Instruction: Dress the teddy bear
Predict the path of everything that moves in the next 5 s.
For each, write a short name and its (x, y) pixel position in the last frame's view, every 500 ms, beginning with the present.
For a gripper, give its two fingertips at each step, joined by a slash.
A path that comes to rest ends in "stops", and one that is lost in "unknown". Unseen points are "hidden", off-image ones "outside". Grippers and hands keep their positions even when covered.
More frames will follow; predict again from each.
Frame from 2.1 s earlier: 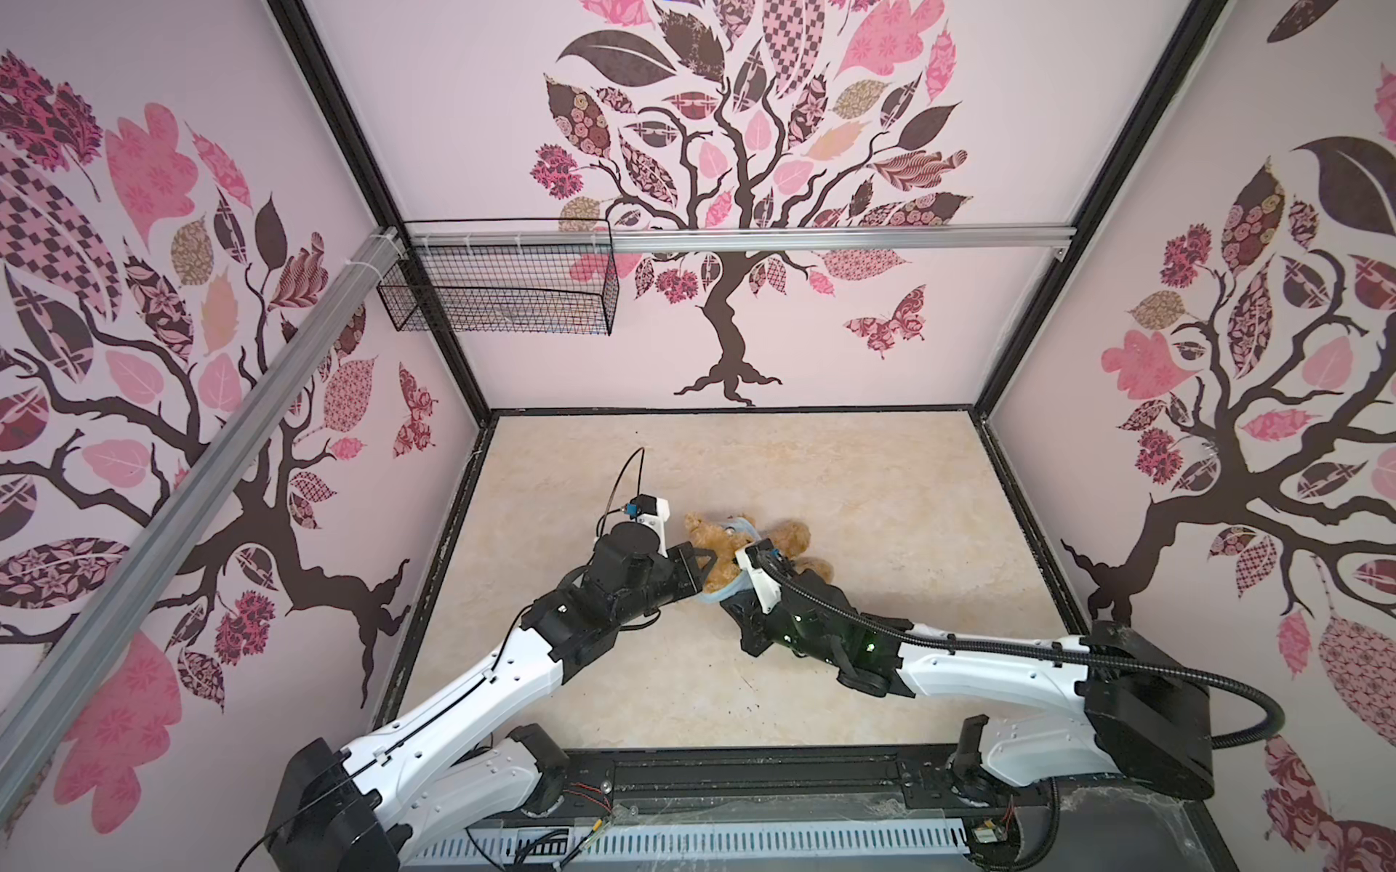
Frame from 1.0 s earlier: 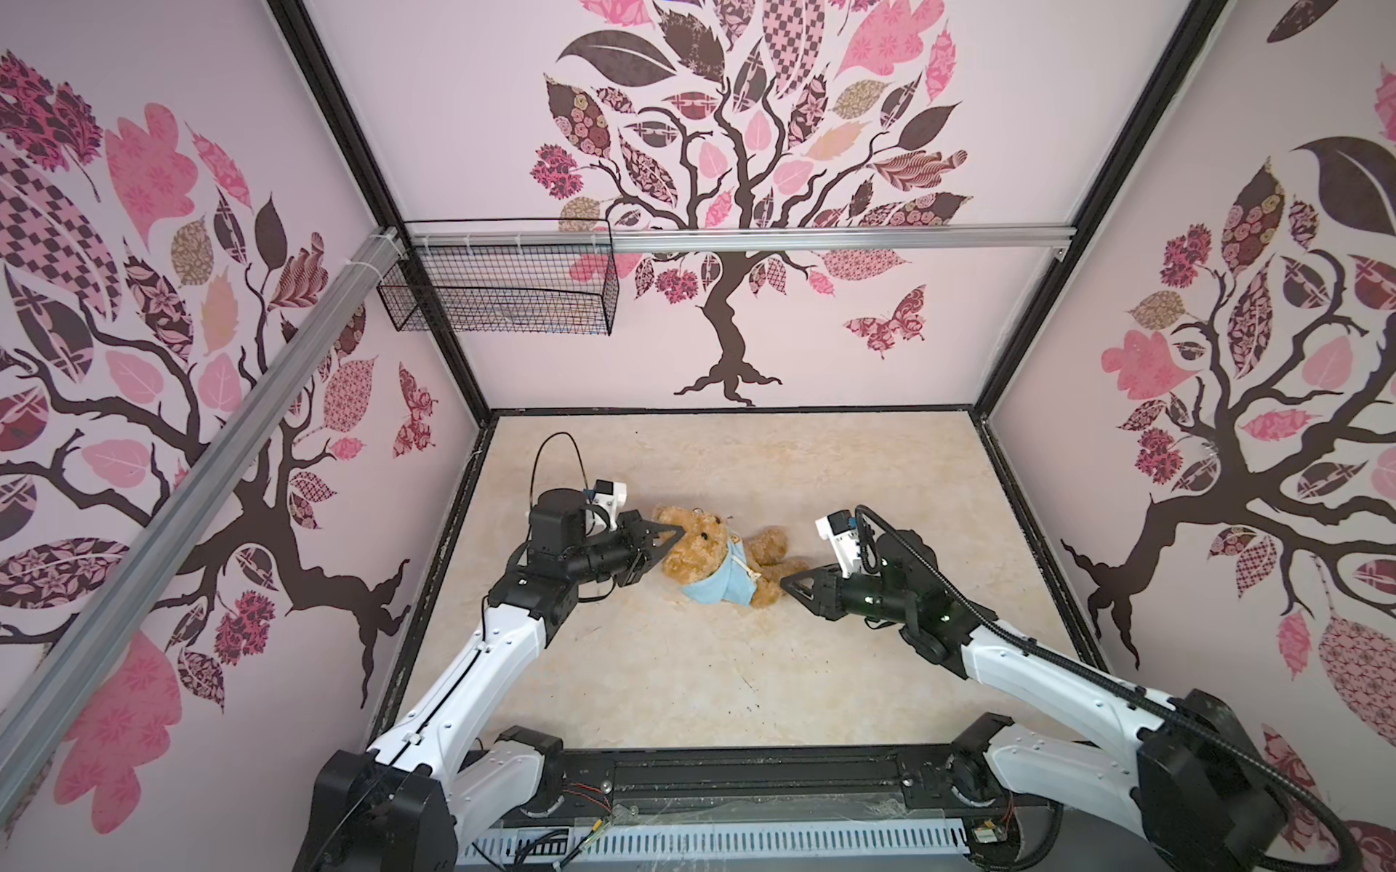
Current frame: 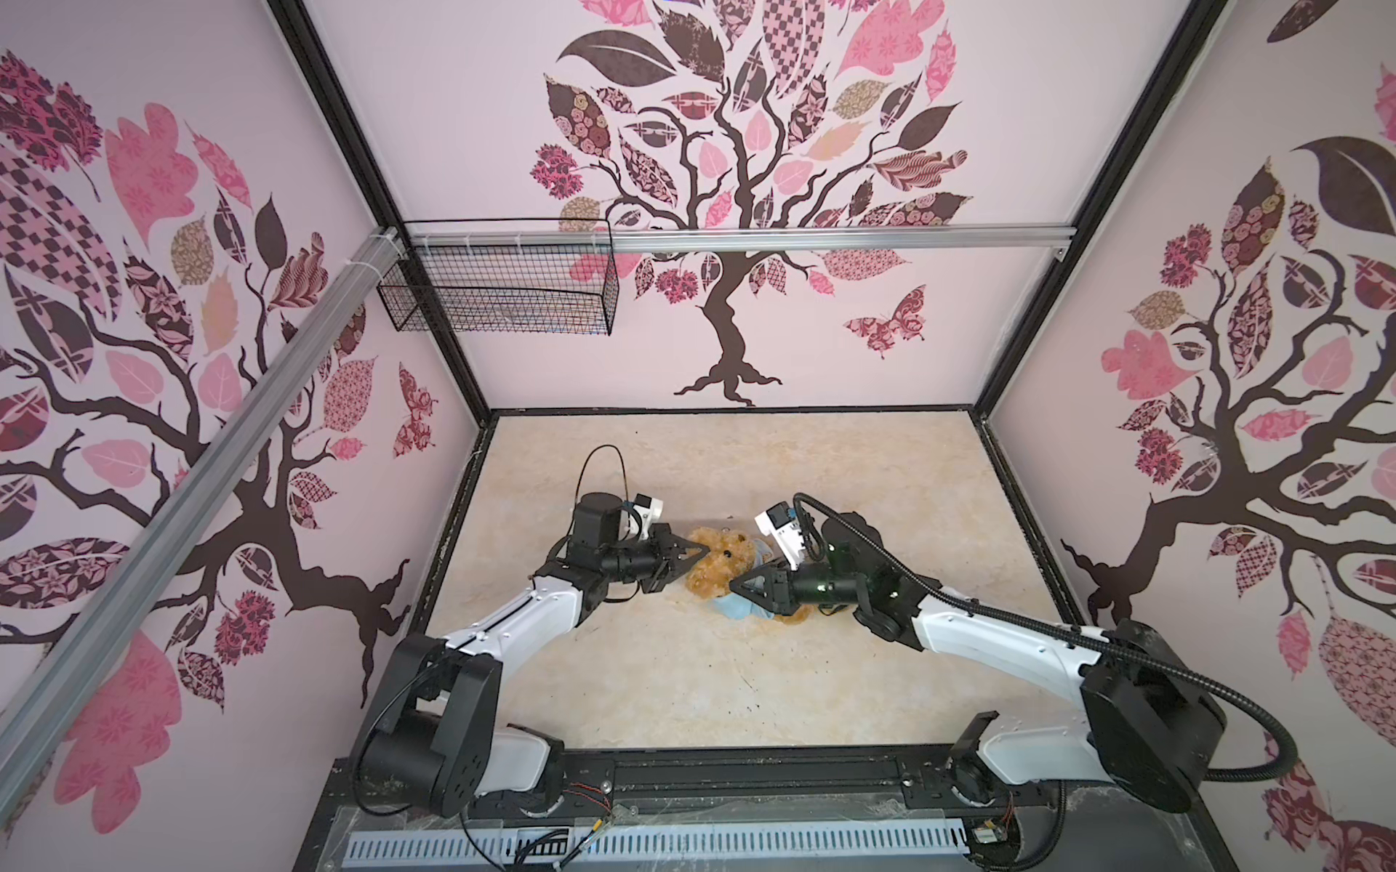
brown teddy bear: (748, 576) (757, 580) (760, 583) (761, 586) (761, 586) (756, 579) (751, 577) (754, 582) (759, 584) (763, 593) (766, 599)
robot's left gripper: (708, 555)/(708, 553) (710, 558)/(711, 557) (714, 565)/(715, 563) (716, 566)/(717, 565) (716, 568)/(717, 566) (687, 561)/(688, 560) (672, 566)/(673, 565) (692, 561)/(694, 560) (693, 571)/(695, 570) (683, 598)/(703, 581) (687, 600)/(710, 577)
robot's right gripper: (730, 584)/(735, 581) (781, 574)/(788, 572) (771, 575)/(778, 576) (775, 580)/(782, 581) (770, 583)/(771, 583) (800, 595)/(801, 595) (817, 591)/(818, 591) (796, 610)/(797, 610) (797, 578)/(807, 575) (778, 627)/(779, 627) (779, 635)/(779, 635)

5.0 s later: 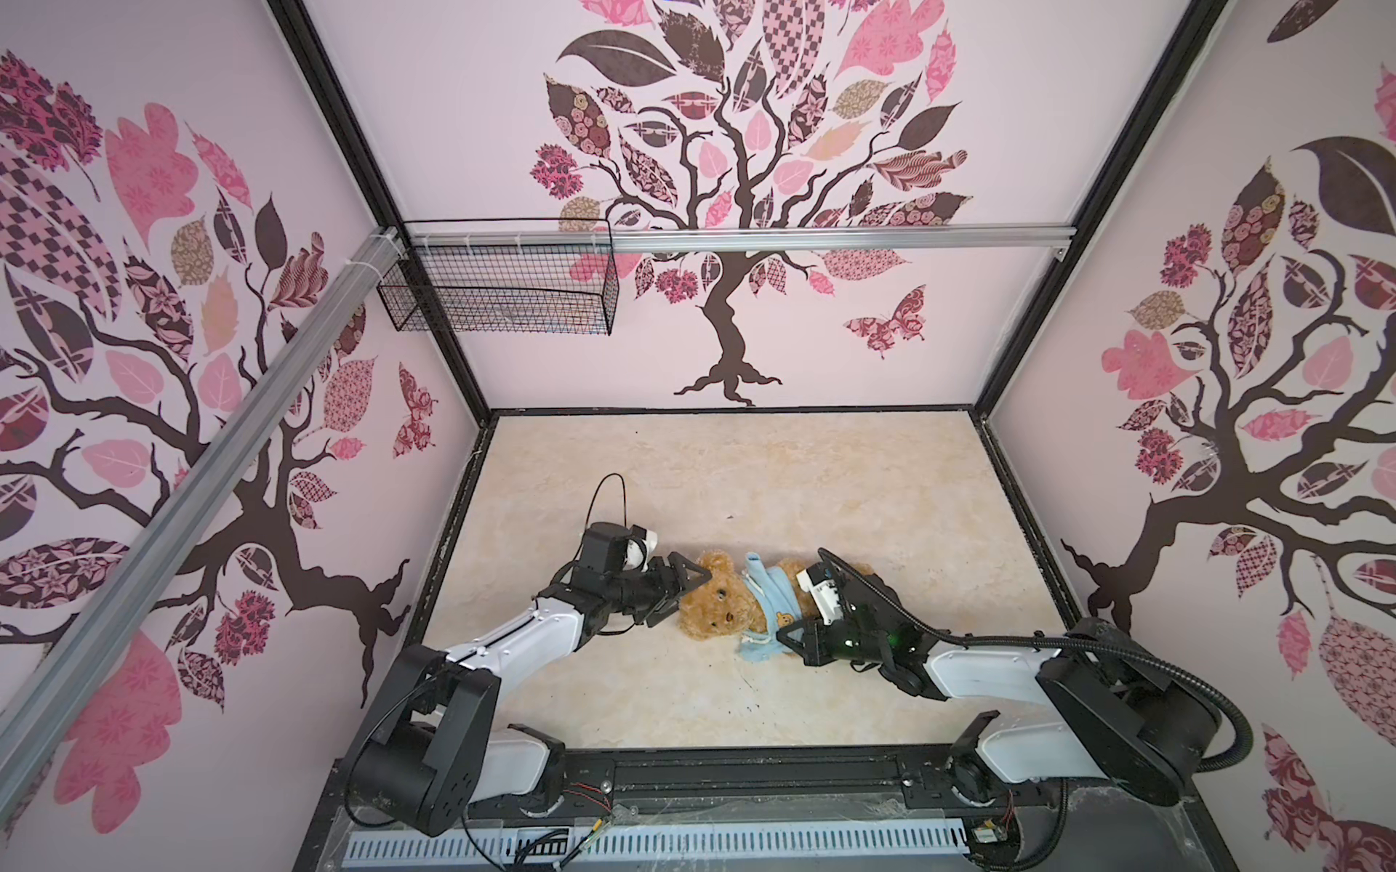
light blue hoodie: (770, 604) (770, 602) (770, 604) (770, 606) (769, 606) (774, 593) (782, 576) (780, 587) stops
robot's left gripper: (687, 600)/(710, 577) (709, 588)/(711, 587) (710, 585)/(711, 584) (710, 585)/(711, 584) (710, 587)/(712, 586) (706, 578)/(708, 578) (702, 566)/(704, 565) (705, 583)/(706, 582) (707, 594)/(724, 581) (696, 613)/(733, 602) (719, 598)/(738, 594)
robot's right gripper: (779, 635)/(779, 635) (783, 617)/(795, 611) (790, 577)/(798, 576) (782, 582)/(790, 581) (775, 580)/(778, 580) (805, 561)/(806, 561) (825, 556)/(826, 556) (813, 546)/(822, 546) (778, 567)/(783, 567) (770, 553)/(772, 553) (769, 553)/(773, 553)

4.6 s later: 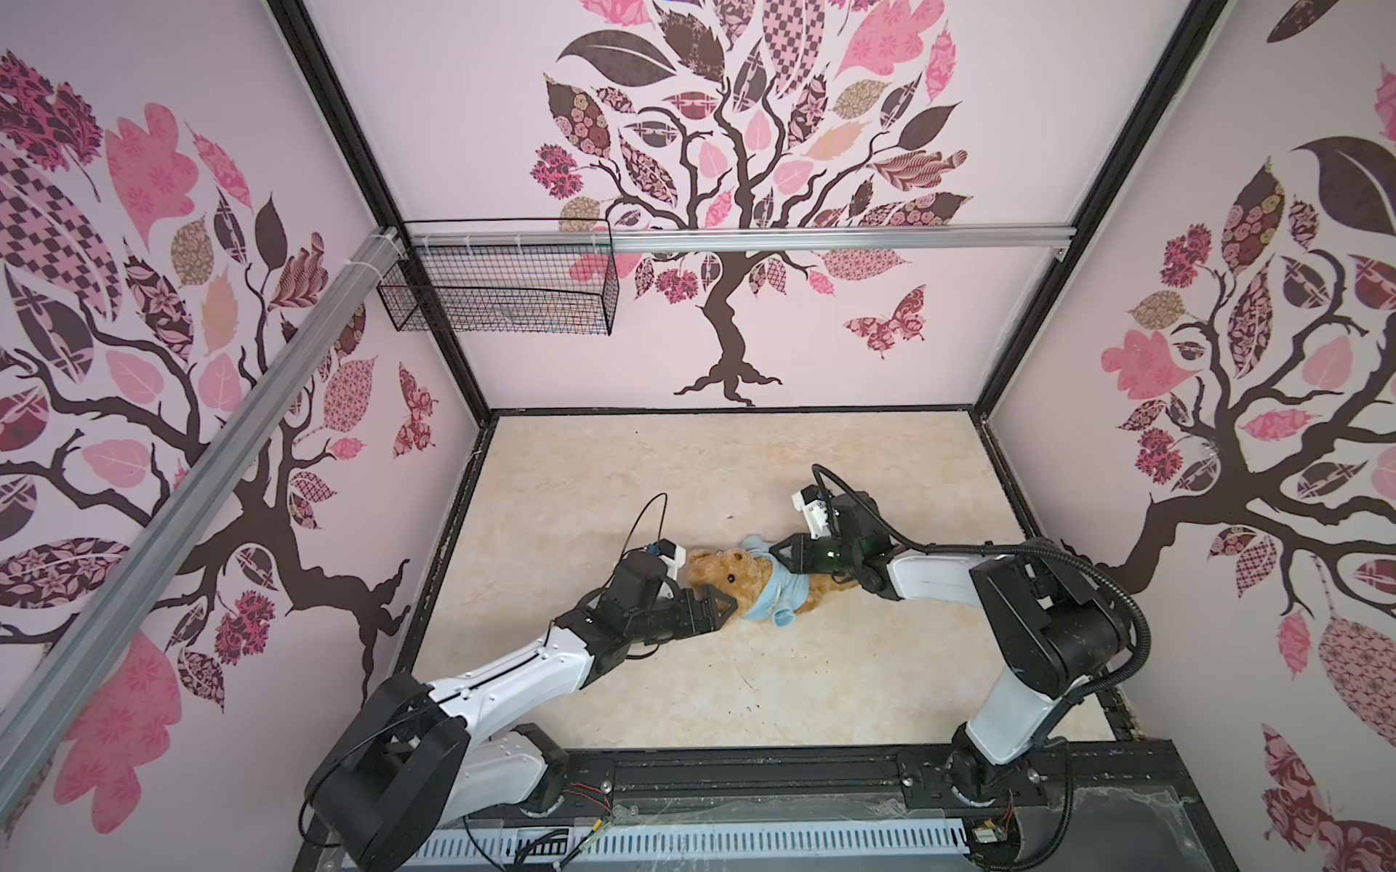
robot's left gripper: (697, 616)/(736, 606) (724, 596)/(734, 594) (724, 584)/(726, 581) (733, 597)/(735, 594) (733, 597)/(735, 594) (735, 597)/(737, 594) (714, 587)/(716, 584) (703, 595)/(705, 593) stops
robot's right gripper: (769, 552)/(771, 552) (770, 553)/(777, 552) (807, 580)/(815, 575) (799, 608)/(803, 605) (793, 602)/(797, 598) (791, 596)/(792, 595) (813, 601)/(814, 600) (833, 592)/(834, 592) (827, 594)/(832, 595) (803, 591)/(811, 591) (805, 590)/(808, 590)

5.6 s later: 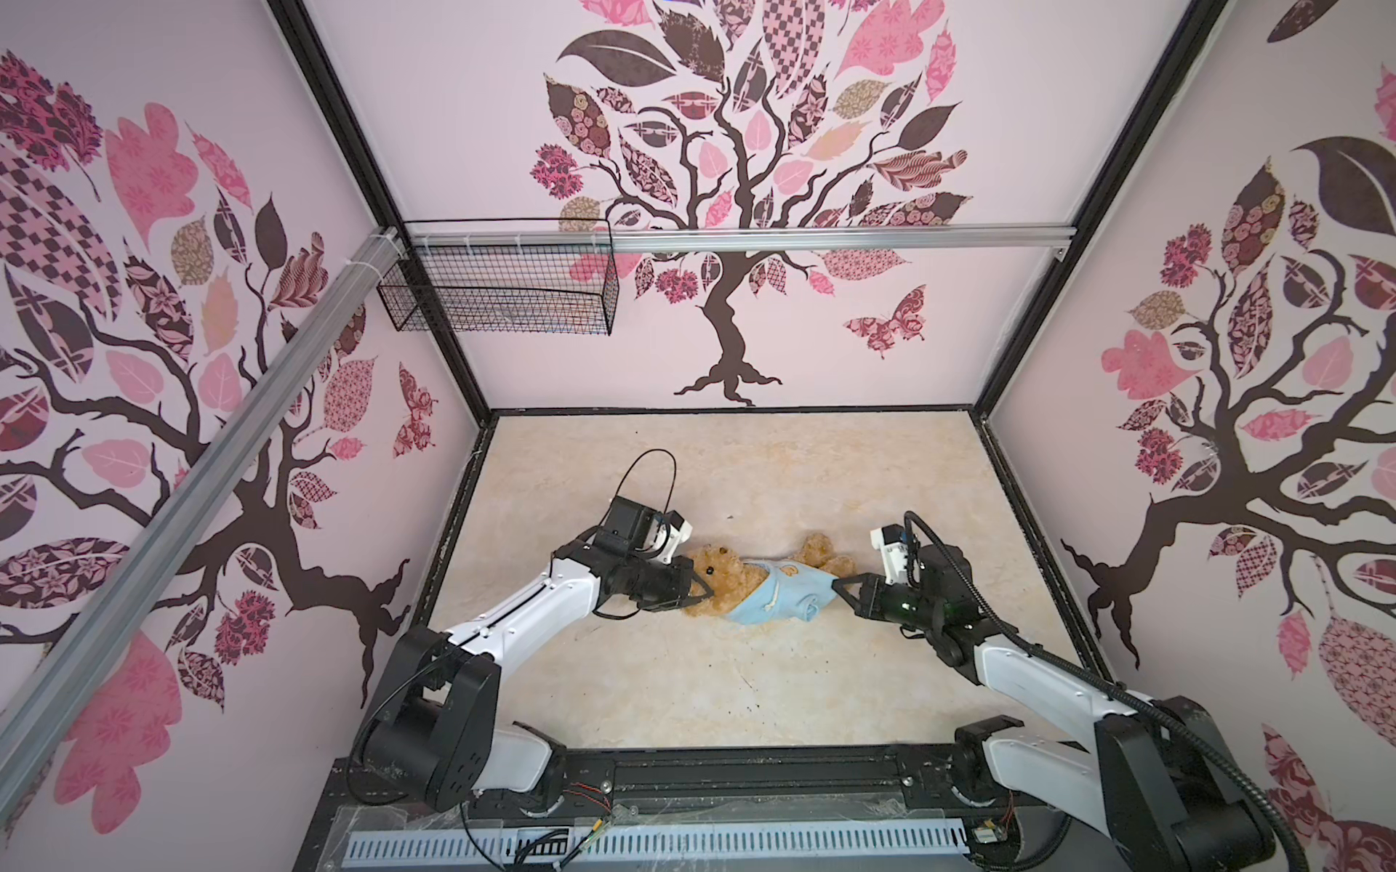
brown teddy bear: (766, 582) (768, 586) (770, 590) (769, 598) (767, 616) (766, 622) (766, 619) (762, 613) (756, 602) (757, 608) (762, 611)
robot's right gripper: (836, 583)/(836, 584) (829, 586)/(830, 586) (833, 571)/(843, 570) (785, 613)/(788, 612) (785, 644)/(785, 644) (793, 635)/(801, 631) (809, 575)/(821, 573) (809, 580)/(809, 580) (832, 572)/(832, 573) (822, 579)/(825, 580) (802, 578)/(811, 575)

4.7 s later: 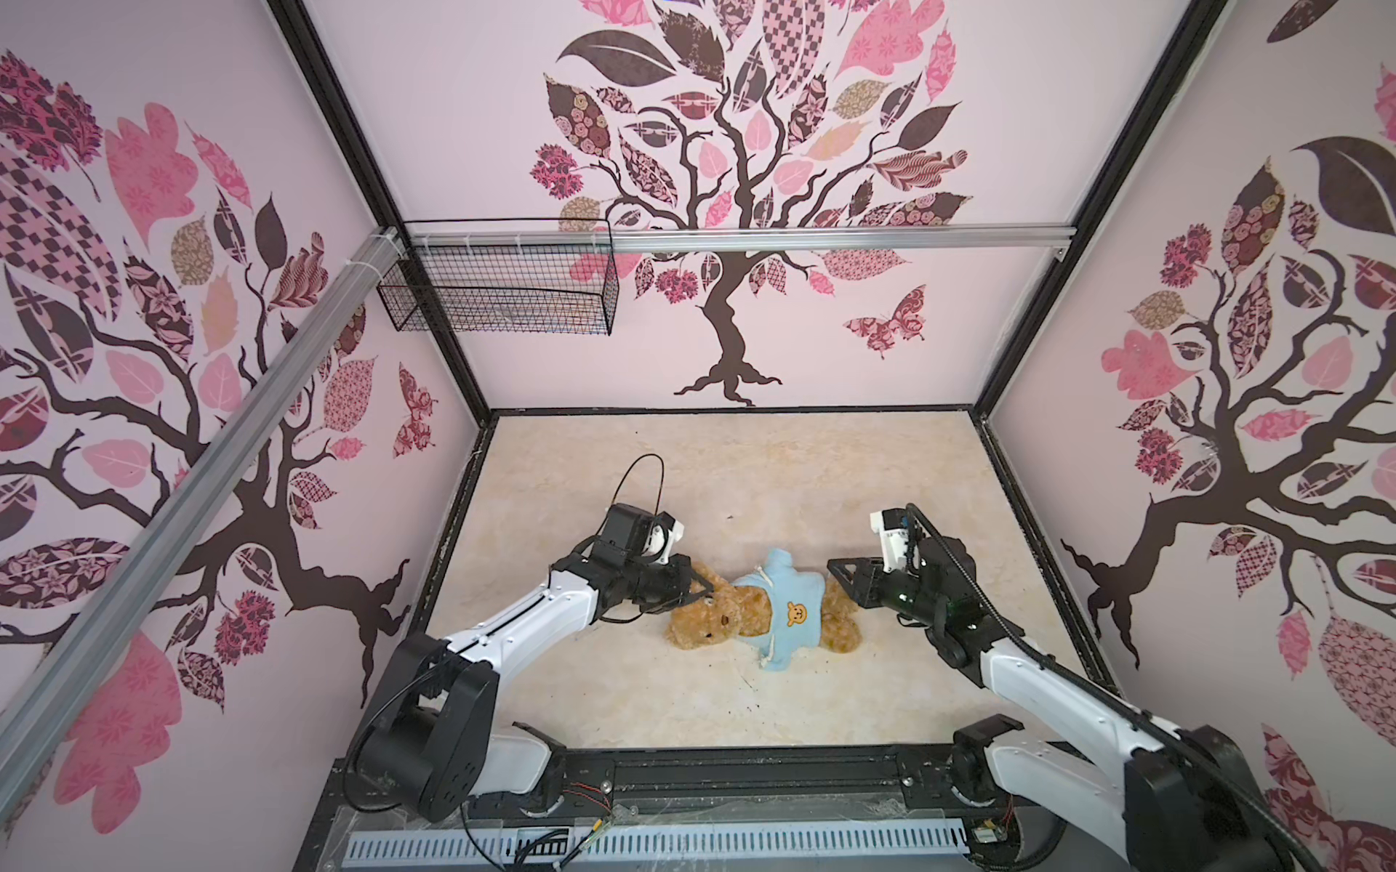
brown teddy bear: (761, 615) (763, 609) (758, 579) (760, 573) (759, 568) (727, 546) (730, 543) (746, 552) (746, 555) (743, 578) (740, 601)
light blue hoodie: (790, 604) (784, 600) (778, 584) (777, 580) (768, 573) (734, 549) (740, 545) (756, 554) (754, 554) (754, 577) (752, 600)
robot's left gripper: (708, 592)/(711, 591) (695, 592)/(720, 580) (653, 575)/(704, 574) (673, 590)/(720, 591) (700, 569)/(709, 569) (668, 562)/(670, 561) (675, 560)/(676, 558) (692, 568)/(694, 567) (694, 574)/(696, 572) (668, 582)/(691, 571) (676, 543)/(690, 549)
robot's right gripper: (827, 564)/(835, 564) (790, 586)/(796, 584) (777, 555)/(779, 555) (776, 554)/(778, 554) (776, 550)/(785, 550) (797, 570)/(816, 554) (773, 607)/(798, 577) (762, 586)/(787, 549) (755, 574)/(768, 543) (760, 594)/(763, 587) (759, 617)/(762, 610)

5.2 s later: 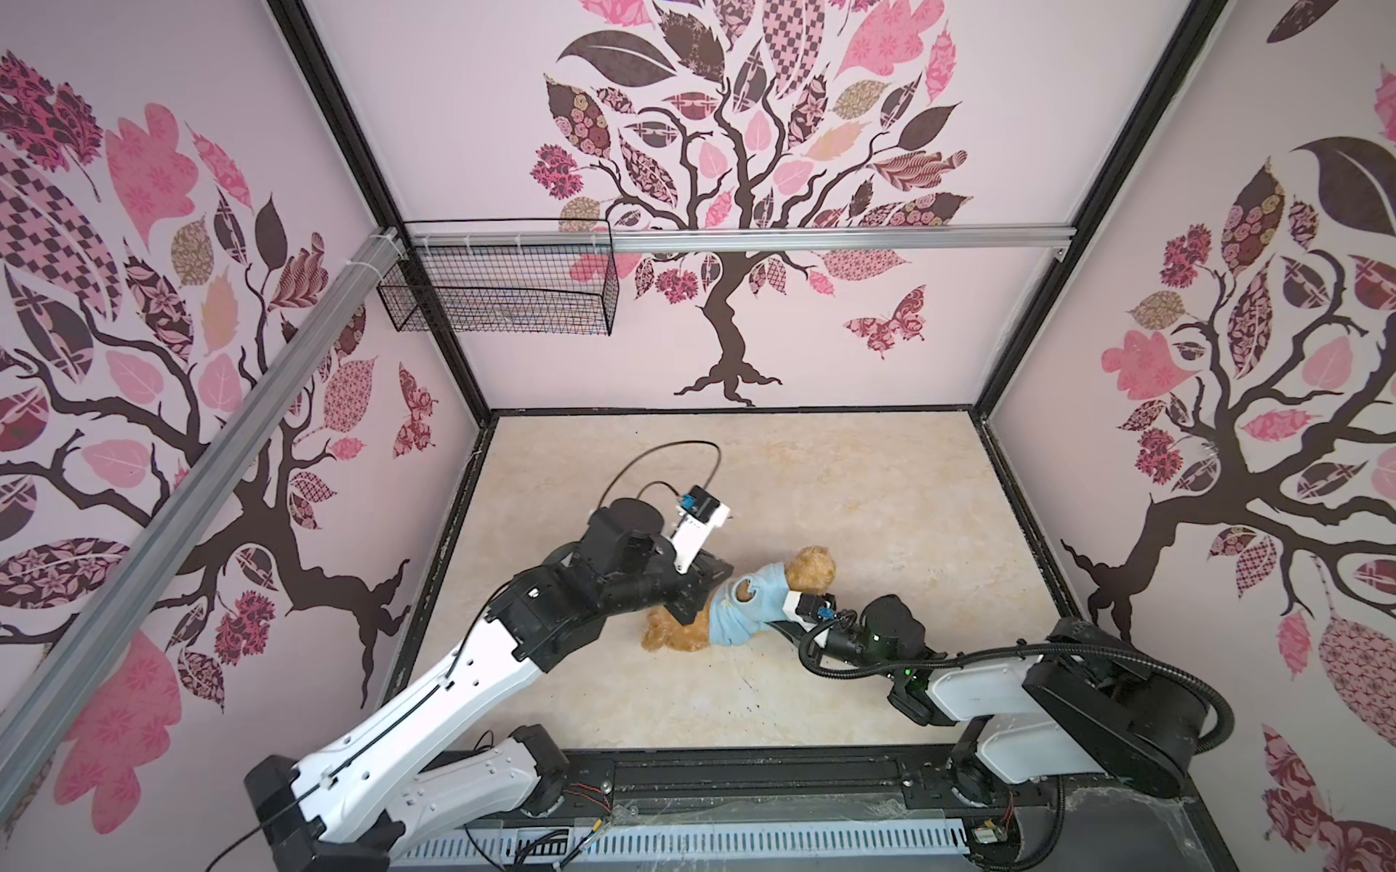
robot's left gripper: (725, 564)/(731, 570) (747, 590)/(748, 591) (742, 599)/(746, 604) (745, 582)/(761, 598) (761, 602)/(768, 610) (759, 593)/(760, 595) (743, 592)/(745, 593) (734, 605)/(735, 607) (728, 590)/(736, 606) (741, 574)/(748, 584) (747, 585)/(752, 592)

